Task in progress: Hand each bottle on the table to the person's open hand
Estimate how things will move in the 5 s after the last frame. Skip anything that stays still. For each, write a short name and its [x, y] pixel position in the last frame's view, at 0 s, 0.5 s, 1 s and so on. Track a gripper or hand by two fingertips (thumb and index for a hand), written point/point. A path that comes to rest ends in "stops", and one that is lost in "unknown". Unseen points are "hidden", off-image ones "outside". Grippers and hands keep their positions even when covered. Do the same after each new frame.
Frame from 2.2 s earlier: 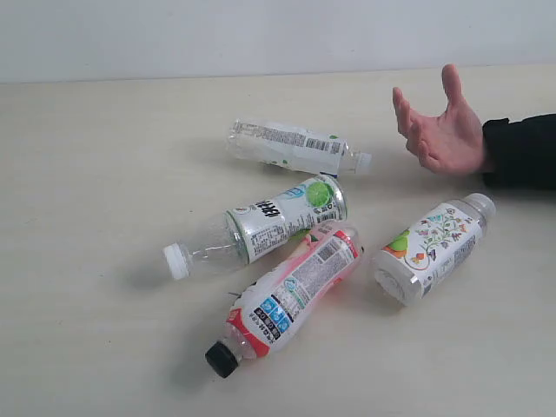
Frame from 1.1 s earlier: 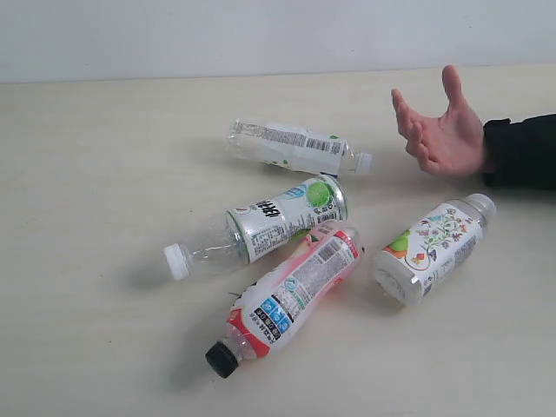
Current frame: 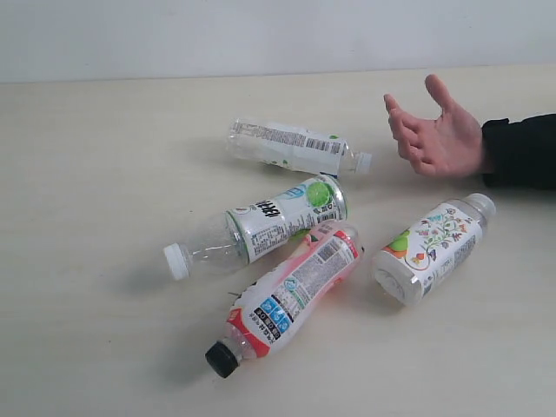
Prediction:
bottle with fruit and floral label: [434, 248] [434, 248] [434, 248] [434, 248] [434, 248] [434, 248] [434, 248] [434, 248] [434, 248] [434, 248] [442, 257]
person's hand: [430, 76]/[387, 96] [448, 67]/[382, 97] [454, 66]/[383, 96] [450, 67]/[382, 98] [447, 69]/[381, 100] [446, 70]/[380, 101] [444, 70]/[374, 103] stops
robot's right gripper: outside [512, 202]/[540, 211] [487, 197]/[552, 228] [488, 182]/[546, 228] [464, 200]/[527, 226] [385, 213]/[461, 246] [392, 194]/[467, 245] [414, 207]/[488, 260] [409, 196]/[480, 247] [407, 215]/[475, 268] [419, 227]/[474, 267]

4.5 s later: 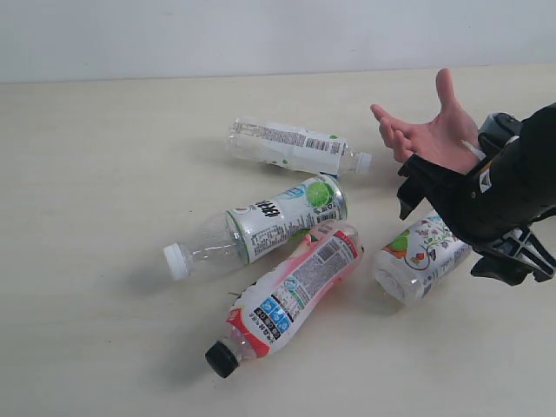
bottle with fruit and floral label: [434, 248] [442, 257] [450, 259] [459, 251] [466, 226] [467, 147] [468, 141] [456, 149] [455, 148] [453, 137] [453, 123]
person's hand: [444, 70]/[373, 106] [444, 70]/[373, 106] [444, 70]/[374, 106] [444, 70]/[374, 107] [444, 70]/[374, 107] [445, 72]/[375, 108] [447, 81]/[380, 114] [447, 90]/[380, 124] [444, 89]/[379, 123] [444, 76]/[381, 111] [450, 56]/[387, 95]
robot's right gripper: [407, 215]/[475, 268] [419, 227]/[474, 267] [435, 243]/[488, 273] [430, 228]/[487, 246] [428, 214]/[486, 217] [427, 113]/[487, 107] [430, 132]/[478, 121] [425, 139]/[471, 127] [411, 143]/[480, 125] [470, 75]/[485, 72] outside

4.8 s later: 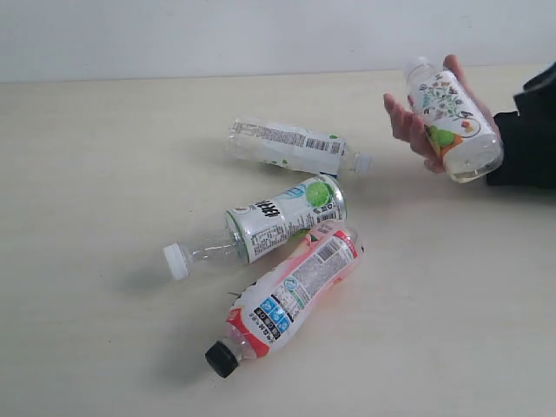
person's hand: [450, 56]/[387, 95] outside outside outside outside [427, 60]/[371, 89] [425, 67]/[366, 102] [424, 74]/[361, 116] stops
robot's right gripper: [531, 91]/[532, 90] outside outside outside outside outside [471, 232]/[472, 231] [365, 324]/[368, 299] [316, 301]/[301, 233] [316, 312]/[286, 245] [302, 315]/[277, 265]

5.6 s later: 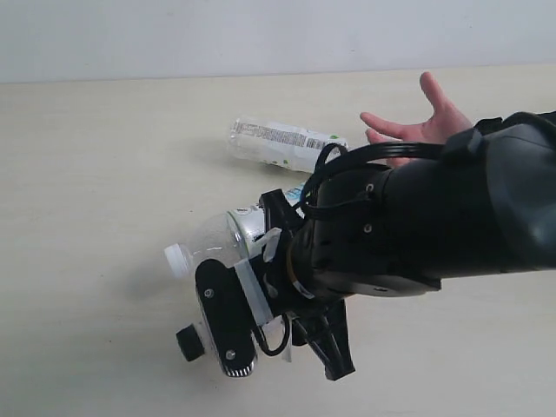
pink bottle with black cap: [282, 304] [341, 238] [414, 193] [417, 195] [475, 138] [459, 125] [435, 126] [429, 132] [429, 132] hidden hidden
clear bottle with lime label: [261, 228] [265, 237] [270, 245] [275, 255] [286, 268] [292, 279] [287, 270] [284, 265] [288, 272] [290, 276] [291, 277]
person's hand: [425, 74]/[362, 115] [426, 73]/[362, 114] [426, 73]/[362, 114] [426, 73]/[362, 114] [429, 74]/[364, 112] [432, 76]/[370, 115] [435, 81]/[374, 116] [436, 84]/[372, 119] [436, 85]/[371, 117] outside outside
robot's right gripper: [295, 320]/[275, 268] [340, 269]/[347, 206] [393, 224]/[424, 162] [396, 227]/[428, 166] [447, 155]/[499, 116] [423, 113]/[469, 93] [403, 127]/[445, 111] [401, 136]/[442, 121] [388, 141]/[456, 112] [451, 75]/[485, 62] outside

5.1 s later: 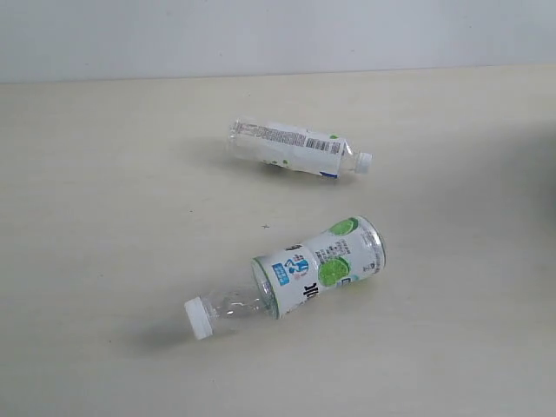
person's hand: outside outside outside outside [439, 65]/[394, 102] [431, 76]/[371, 119] stops
robot's right gripper: outside outside outside outside outside outside outside outside outside outside [402, 171]/[402, 170]

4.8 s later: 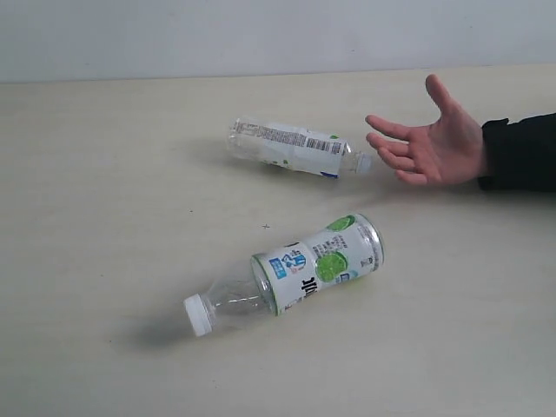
clear bottle with lime label: [289, 275] [288, 272] [283, 267] [278, 258] [289, 261] [366, 148] [457, 122] [431, 119] [423, 127] stops
robot's right gripper: outside [304, 247]/[307, 190] [302, 279]/[285, 213] [304, 292]/[290, 227] [300, 287]/[298, 239] [331, 209]/[359, 157] [448, 126]/[499, 102] [403, 134]/[446, 119] [399, 140]/[442, 128] [400, 140]/[443, 128] [391, 146]/[464, 124]

